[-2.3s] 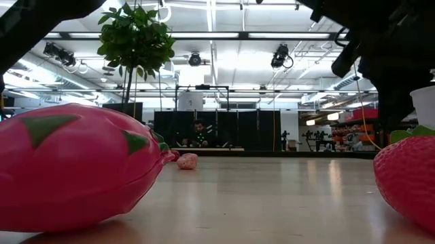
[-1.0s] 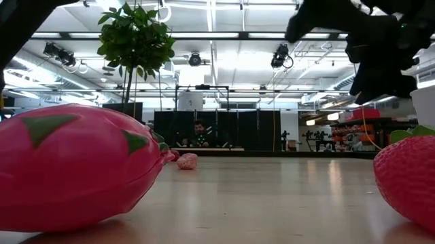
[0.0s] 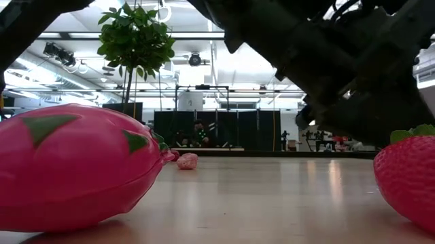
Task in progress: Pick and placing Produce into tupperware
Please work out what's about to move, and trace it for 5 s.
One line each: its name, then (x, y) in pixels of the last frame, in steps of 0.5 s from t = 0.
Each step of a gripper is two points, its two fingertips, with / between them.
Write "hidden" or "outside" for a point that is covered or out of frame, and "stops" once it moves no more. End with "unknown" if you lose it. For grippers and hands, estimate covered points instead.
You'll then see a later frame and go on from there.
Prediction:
robot's left gripper: (407, 146)/outside (417, 176)/outside (428, 179)/outside (423, 80)/outside outside outside outside outside outside outside outside
robot's right gripper: (351, 95)/(356, 104) (349, 96)/(355, 104) (349, 96)/(355, 104) (351, 97)/(356, 105) (352, 98)/(358, 106) (352, 98)/(358, 106) (351, 98)/(358, 106) (323, 63)/(327, 76) (262, 59)/(268, 77) (175, 89)/(190, 98) (171, 126)/(186, 127)

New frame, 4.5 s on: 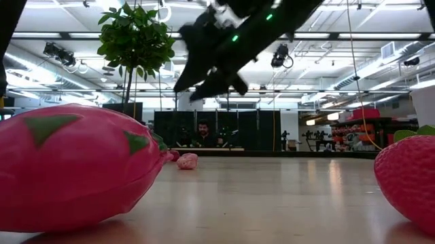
robot's left gripper: outside outside (170, 6)/(173, 2) (169, 9)/(171, 5) (169, 9)/(171, 5) (169, 9)/(171, 5) (169, 9)/(171, 5) (168, 9)/(172, 5) (173, 4)/outside (191, 7)/(195, 2) (197, 11)/(201, 5)
robot's right gripper: (175, 89)/(190, 98) (171, 126)/(186, 127) (166, 141)/(183, 143) (163, 139)/(179, 142) (165, 157)/(182, 159) (175, 159)/(182, 161) (181, 124)/(184, 125) (310, 14)/(313, 20) outside outside outside

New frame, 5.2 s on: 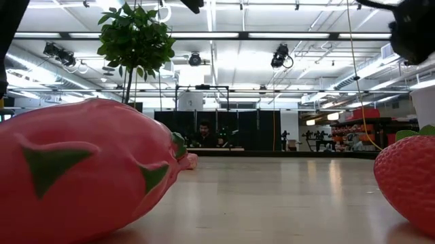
small pale pink produce: (187, 161) (187, 161) (187, 161) (187, 161) (187, 161) (187, 161) (187, 161) (187, 161) (187, 161) (185, 161) (209, 152)
robot's left gripper: (198, 11)/(203, 5) (197, 16)/(203, 6) (197, 91)/(209, 88) (195, 101)/(203, 97) (195, 34)/(199, 15) outside (178, 65)/(180, 48) (180, 114)/(186, 101) (188, 147)/(201, 138) (185, 170)/(198, 168) (201, 165)/(209, 161)
robot's right gripper: outside outside/(420, 12) outside/(378, 15) outside outside outside outside outside outside outside outside

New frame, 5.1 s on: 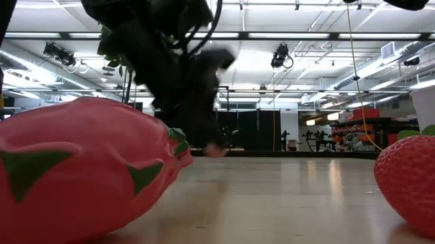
white perforated basket: (430, 127) (430, 127) (430, 127) (427, 127) (425, 127) (425, 127) (425, 127) (425, 127) (416, 127) (405, 127) (396, 127)
robot's left gripper: (223, 152)/(230, 146) outside outside outside outside (419, 17)/outside (341, 28)/(342, 26) (352, 24)/(354, 21) (355, 19)/(356, 17) (313, 28)/(317, 22) (352, 24)/outside
robot's right gripper: outside/(347, 1) (329, 33)/(337, 40) (344, 66)/(352, 67) (337, 65)/(347, 67) (338, 65)/(347, 68) (399, 70)/(401, 71) outside outside outside outside outside

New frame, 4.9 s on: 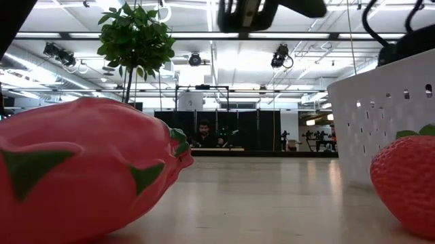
pink toy dragon fruit: (71, 171) (71, 171) (71, 171) (68, 172) (62, 173) (59, 175) stops
red toy strawberry: (419, 182) (419, 182) (419, 182) (220, 179) (223, 177) (222, 176) (220, 177) (219, 177) (221, 177) (229, 176) (235, 178)
robot's left gripper: (323, 14)/outside (396, 133)/outside (414, 158)/outside (426, 181)/(432, 180) (334, 121)/(374, 93) (188, 106)/(223, 56) (193, 133)/(253, 87) (190, 155)/(258, 118) (212, 153)/(285, 120) (247, 152)/(315, 128) (282, 148)/(338, 131)
robot's right gripper: outside (416, 108)/(417, 108) (416, 109)/(417, 109) stops

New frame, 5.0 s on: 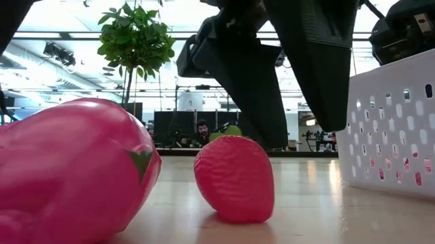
red toy strawberry: (235, 178) (232, 178) (224, 174) (221, 174) (221, 177) (221, 181) (219, 177) (225, 175) hidden hidden hidden
robot's left gripper: (282, 148)/(338, 131) (269, 150)/(319, 137) (247, 152)/(249, 150) (223, 154)/(212, 152) (223, 172)/(210, 178) (239, 180)/(242, 189) (227, 203)/(220, 235) (224, 201)/(225, 220) (272, 171)/(293, 174) (310, 103)/(345, 76) outside
robot's right gripper: (418, 111)/(418, 111) (412, 110)/(412, 111) (412, 110)/(412, 111) (412, 110)/(412, 111) (409, 110)/(409, 110) (408, 110)/(408, 110) (408, 110)/(408, 110) (408, 110)/(408, 110) (397, 109)/(397, 109) (407, 119)/(407, 119) (409, 120)/(409, 120)

